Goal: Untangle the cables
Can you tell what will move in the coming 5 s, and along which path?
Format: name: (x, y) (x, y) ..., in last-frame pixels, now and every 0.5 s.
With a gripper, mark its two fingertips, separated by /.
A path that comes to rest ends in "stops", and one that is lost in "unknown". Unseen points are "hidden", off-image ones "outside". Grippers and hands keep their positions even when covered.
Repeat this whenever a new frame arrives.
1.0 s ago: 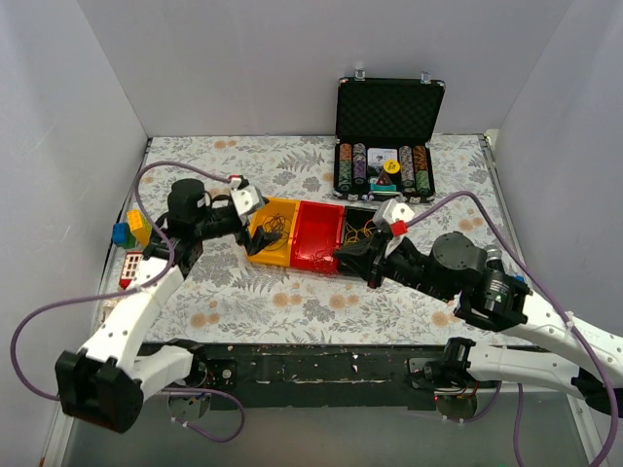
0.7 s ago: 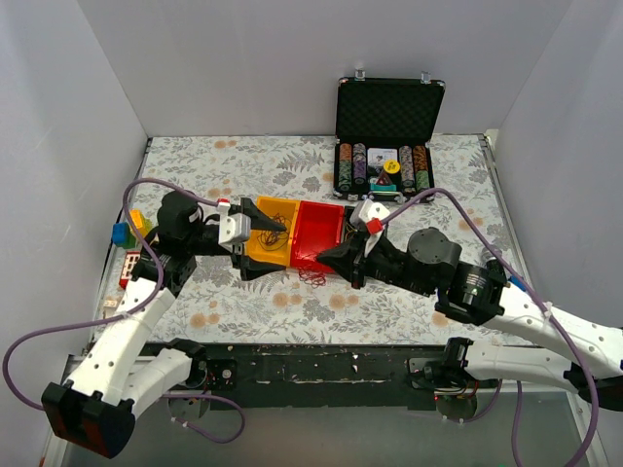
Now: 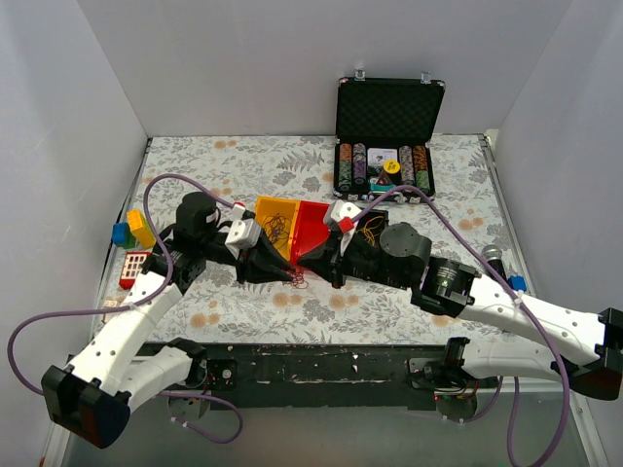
thin red cable: (298, 279) (308, 284) (298, 312) (289, 345) (287, 352) (287, 352) (287, 352) (287, 352) (287, 352) (293, 325) (310, 252)
robot's left gripper: (295, 271)/(293, 278) (297, 272)/(296, 275) (297, 264)/(295, 279) (293, 272)/(292, 289) (282, 286)/(279, 310) (274, 253)/(284, 286) (253, 221)/(274, 239) (245, 215)/(269, 230) (241, 215)/(267, 230) (239, 212)/(265, 227) (233, 209)/(262, 223)
robot's right gripper: (296, 259)/(296, 259) (297, 258)/(297, 258) (302, 246)/(302, 246) (298, 234)/(298, 234) (314, 206)/(314, 206) (310, 220)/(316, 215) (295, 255)/(315, 234) (293, 355)/(303, 327) (282, 350)/(285, 341) (286, 337)/(286, 337) (297, 231)/(297, 231)

